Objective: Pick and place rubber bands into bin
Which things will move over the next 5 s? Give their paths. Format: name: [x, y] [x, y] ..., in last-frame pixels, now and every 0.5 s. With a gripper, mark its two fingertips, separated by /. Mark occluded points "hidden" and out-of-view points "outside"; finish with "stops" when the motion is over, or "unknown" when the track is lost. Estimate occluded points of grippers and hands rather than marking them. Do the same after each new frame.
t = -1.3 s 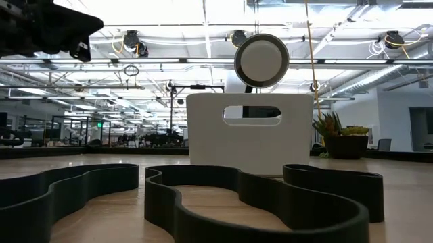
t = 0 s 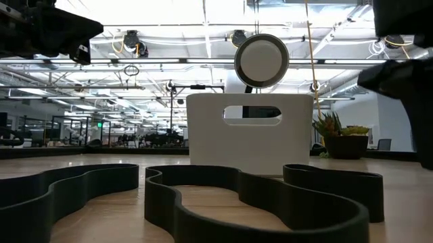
tan rubber band: hidden hidden hidden [414, 49] [381, 25] [383, 12] [394, 26] [394, 32] [356, 31] [291, 58] [248, 80]
robot's left gripper: [102, 26]/[99, 25] [102, 26]/[99, 24] [102, 26]/[99, 24] [102, 26]/[99, 24] [102, 28]/[99, 26] [102, 31]/[99, 29] [102, 31]/[99, 29] [102, 31]/[99, 29] [105, 33]/[102, 32] stops
robot's right gripper: outside/[421, 158] outside/[427, 182] outside [378, 29]/[378, 29] outside outside outside outside outside outside [235, 69]/[235, 69]

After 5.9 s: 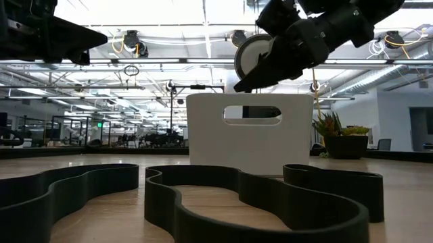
black rubber band: [55, 196] [55, 196] [55, 196] [55, 196] [55, 196] [55, 196] [55, 196] [55, 196] [47, 197] [40, 187] [42, 169]
robot's left gripper: [106, 37]/[104, 36] [106, 56]/[104, 55] [120, 33]/[120, 33] outside [95, 13]/[94, 12] [132, 62]/[118, 62] [156, 65]/[96, 60] [149, 151]/[83, 165] [123, 179]/[91, 185] [102, 184]/[100, 184] [127, 38]/[127, 38]
robot's right gripper: [244, 83]/[241, 87] [260, 34]/[258, 37] [290, 46]/[290, 46] [298, 30]/[298, 30] stops

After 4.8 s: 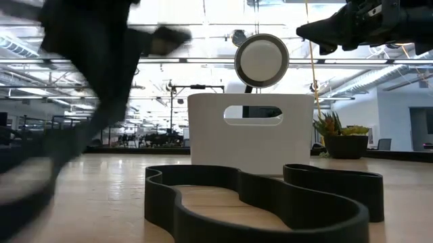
black rubber band: [42, 169] hidden [66, 13] [92, 32] [162, 55] [237, 91] hidden hidden hidden hidden hidden
robot's left gripper: [115, 121]/[114, 121] outside outside [106, 2]/[106, 2] outside [242, 57]/[242, 57] [241, 126]/[241, 126] [247, 105]/[246, 101] [232, 35]/[227, 29] outside outside

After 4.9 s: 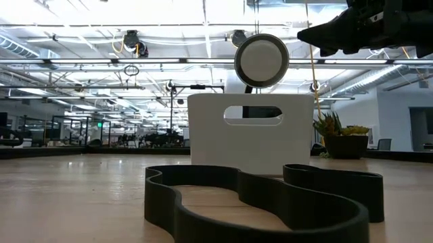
robot's left gripper: outside [109, 13]/[109, 13] [105, 44]/[104, 43] [105, 53]/[103, 52] [104, 60]/[102, 58] [103, 62]/[101, 61] [102, 68]/[100, 67] [102, 71]/[99, 70] stops
robot's right gripper: [299, 34]/[299, 34] [299, 34]/[299, 34] [298, 6]/[298, 6] outside outside [293, 41]/[293, 41] [285, 27]/[273, 27] [320, 77]/[259, 71] [342, 136]/[279, 122] [344, 167]/[284, 147] [334, 170]/[307, 161]

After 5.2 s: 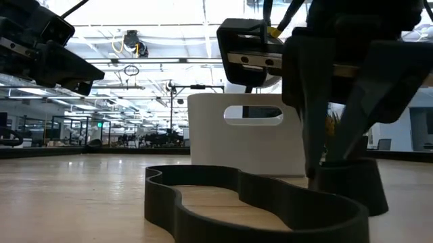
black rubber band: [348, 186] [290, 76] [281, 19] hidden hidden [321, 6] [284, 27] [227, 58] hidden hidden hidden
robot's left gripper: [103, 73]/[101, 72] [102, 76]/[100, 75] [102, 77]/[100, 76] [102, 78]/[100, 77] [101, 80]/[100, 79] [102, 81]/[100, 80] stops
robot's right gripper: [317, 157]/[314, 156] [278, 66]/[277, 66] [271, 27]/[270, 27] outside outside [316, 9]/[316, 9] [298, 1]/[298, 1] [229, 61]/[229, 61] [250, 127]/[250, 127] [257, 122]/[250, 121] [249, 52]/[244, 58]

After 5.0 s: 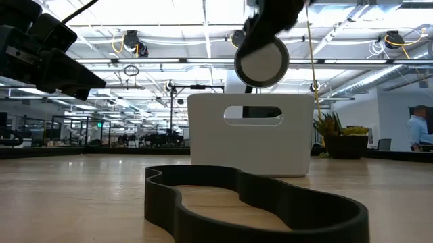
black rubber band: [253, 207] [253, 207] [253, 207] [253, 207] [253, 207] [253, 207] [253, 207] [253, 207] [253, 207] [240, 202] [156, 104]
white plastic bin: [250, 134] [250, 134] [250, 134] [250, 134] [250, 134] [250, 134] [250, 134] [250, 134] [245, 135] [225, 136] [213, 137]
robot's left gripper: [104, 82]/[103, 81] [104, 82]/[103, 81] [104, 83]/[102, 82] [100, 94]/[99, 93] [99, 43]/[97, 40] outside [158, 72]/[149, 71] [173, 121]/[89, 140] [179, 171]/[118, 187] [143, 188]/[139, 189] [151, 59]/[150, 59]
robot's right gripper: [249, 52]/[244, 58] outside [309, 7]/[309, 7] [325, 12]/[325, 12] [331, 19]/[331, 19] [331, 17]/[331, 17] [331, 18]/[331, 18] [328, 21]/[328, 21] stops

